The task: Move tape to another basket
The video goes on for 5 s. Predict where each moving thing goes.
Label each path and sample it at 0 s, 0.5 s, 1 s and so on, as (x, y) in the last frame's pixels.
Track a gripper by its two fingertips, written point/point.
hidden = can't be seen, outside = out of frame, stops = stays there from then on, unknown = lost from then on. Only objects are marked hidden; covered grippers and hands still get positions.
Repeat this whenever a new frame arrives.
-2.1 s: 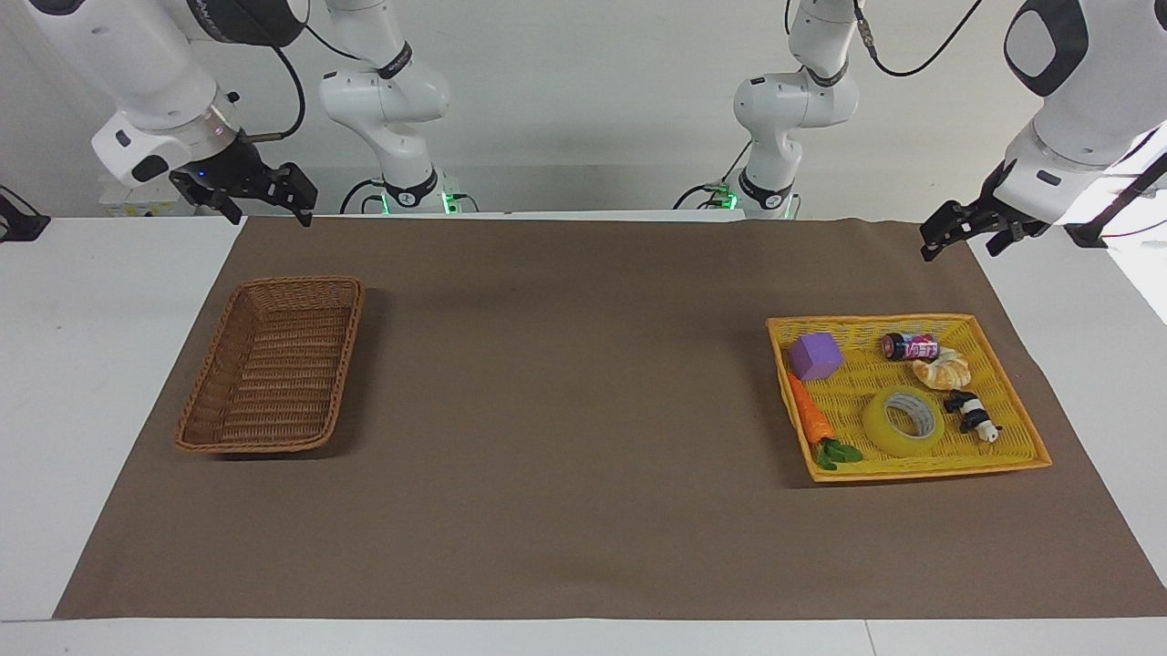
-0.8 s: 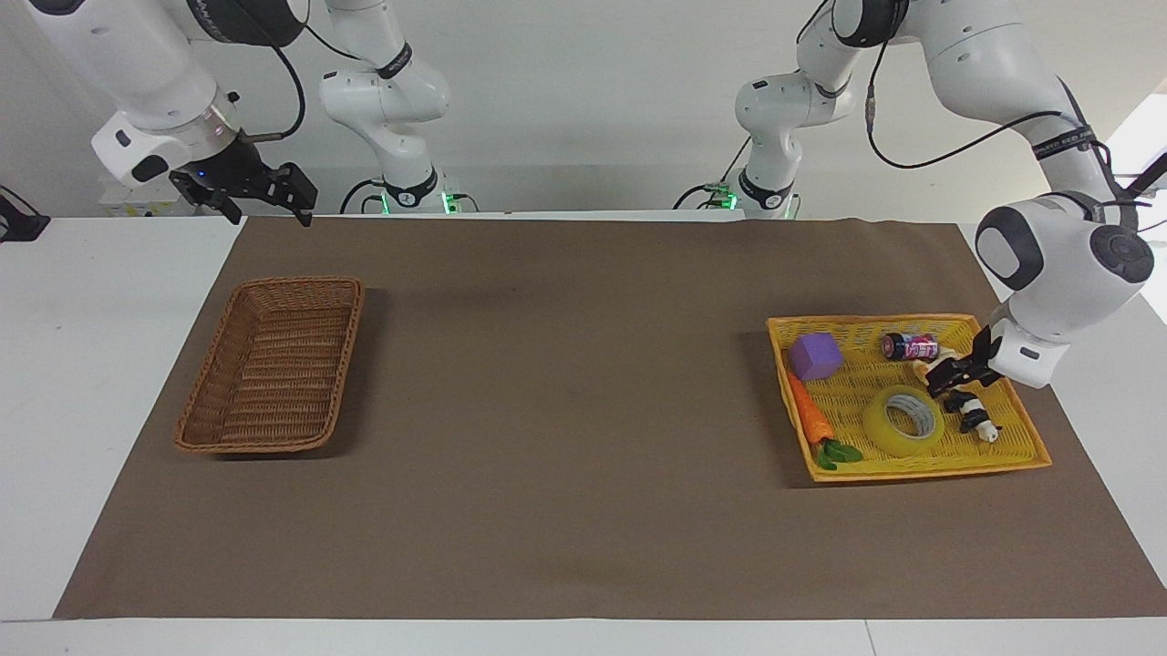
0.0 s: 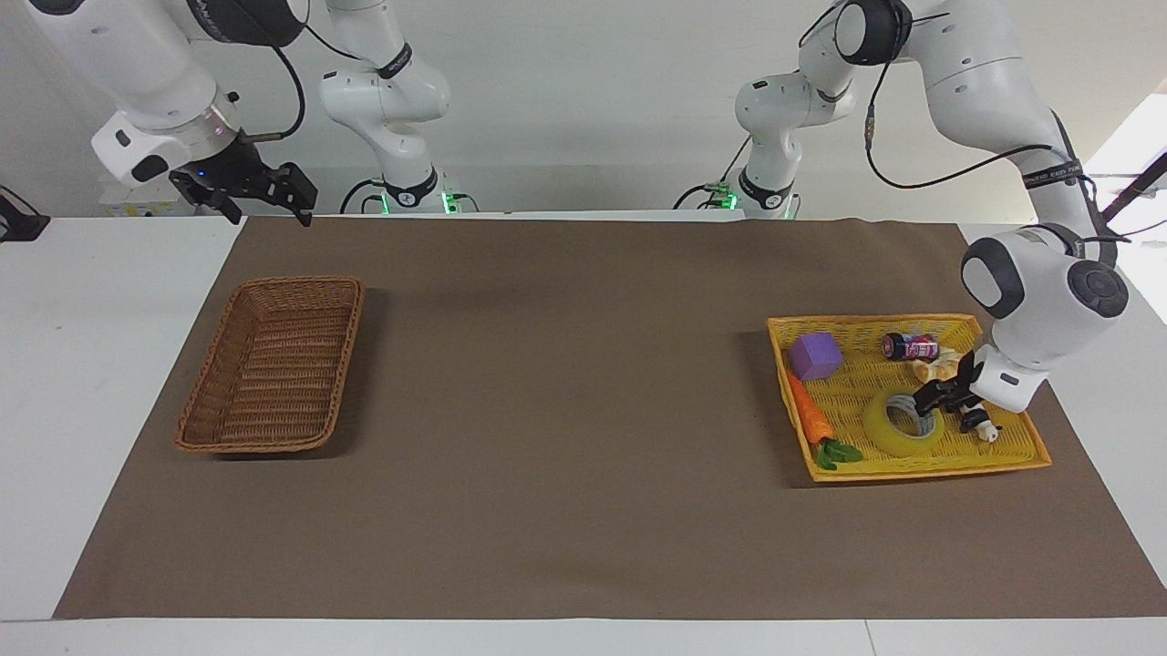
yellow tape roll: (903, 421) (903, 419) (903, 416) (898, 402) (761, 380) (717, 372) (719, 369) (708, 366) (698, 363) stops
robot's left gripper: (923, 412)/(968, 403) (917, 417)/(940, 413) (917, 419)/(928, 417) (912, 407)/(924, 405) (764, 386)/(776, 385) (735, 379)/(747, 378) (735, 377)/(747, 376) (722, 372)/(734, 371) (715, 370)/(727, 368) stops
robot's right gripper: (239, 218)/(305, 221) (239, 218)/(305, 221) (239, 218)/(305, 221) (239, 218)/(305, 221) (239, 218)/(305, 221) (239, 218)/(305, 221) (266, 229)/(329, 223) (388, 301)/(428, 278) (542, 368)/(568, 348) (617, 366)/(642, 351) (646, 352)/(672, 336)

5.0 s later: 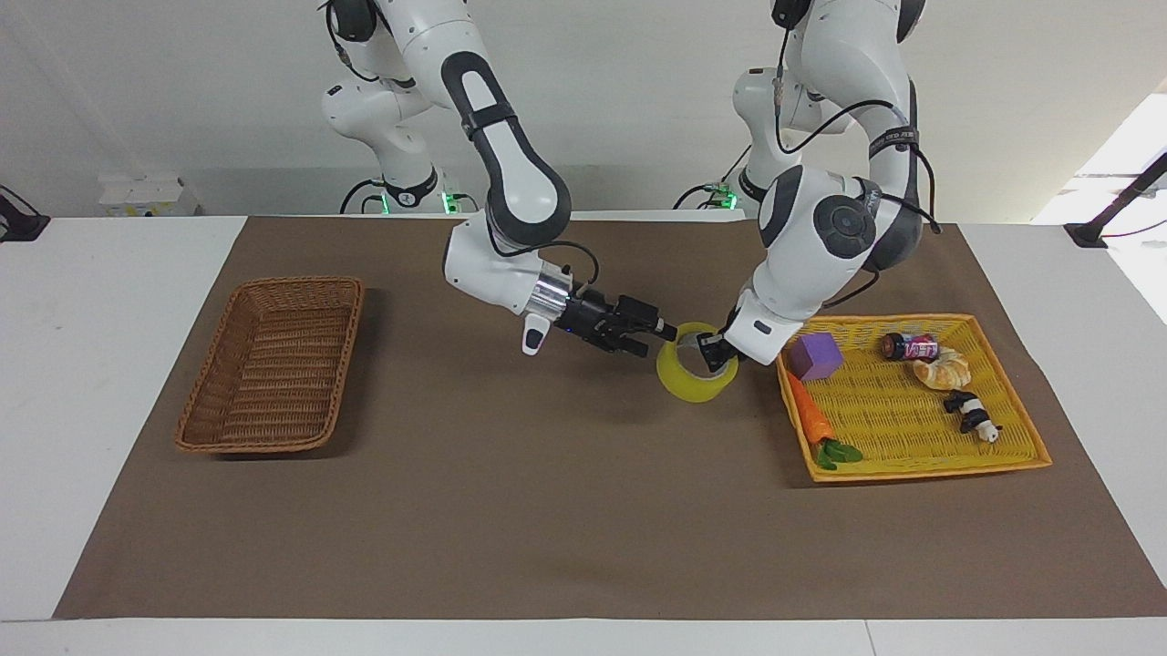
yellow tape roll: (697, 363) (697, 363) (697, 363) (696, 362) (693, 361) (612, 376) (391, 361) (293, 330) (286, 339) (282, 351) (274, 359)
robot's left gripper: (713, 369)/(725, 368) (713, 369)/(725, 368) (713, 369)/(725, 368) (713, 369)/(725, 367) (710, 356)/(741, 353) (878, 320)/(926, 309) (993, 303)/(1039, 289) (990, 284)/(1044, 271) (971, 242)/(1030, 230) (969, 244)/(1027, 232) (960, 248)/(1018, 236)
robot's right gripper: (646, 352)/(672, 336) (647, 352)/(672, 337) (661, 358)/(682, 346) (670, 357)/(684, 349) (666, 360)/(679, 351) (599, 380)/(613, 370) (364, 362)/(370, 350) (274, 331)/(280, 318) (265, 342)/(273, 330) (259, 347)/(272, 333) (206, 340)/(255, 315)

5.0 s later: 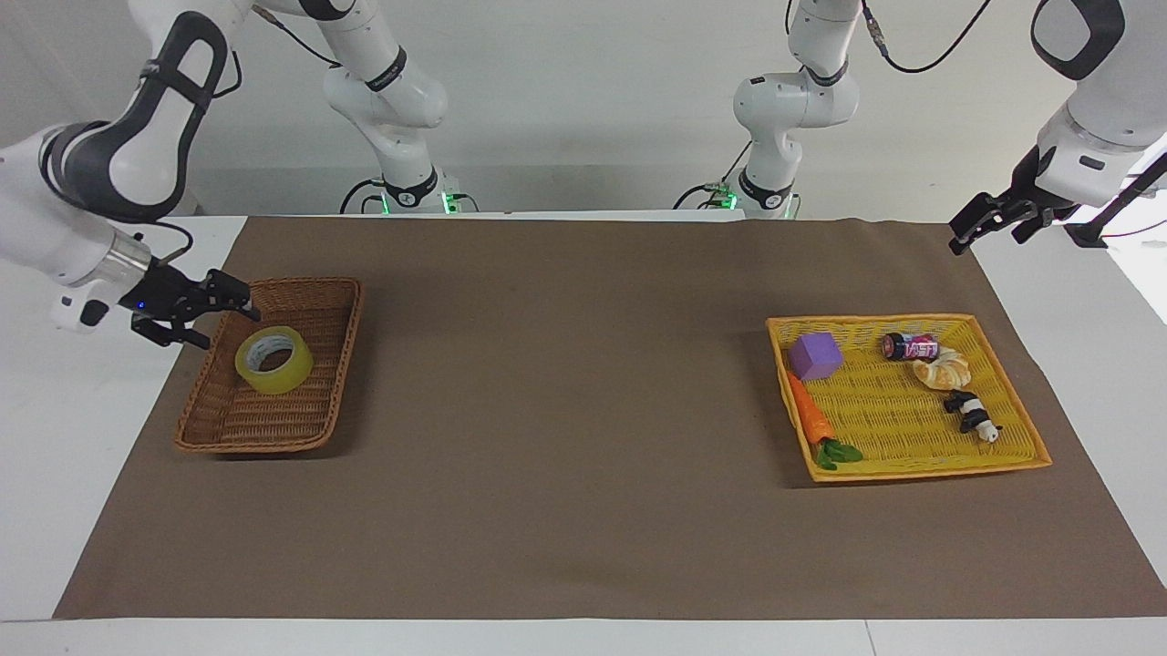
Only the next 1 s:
robot's right gripper: (210, 344)/(257, 319) (213, 258)/(277, 250) (192, 227)/(262, 223)

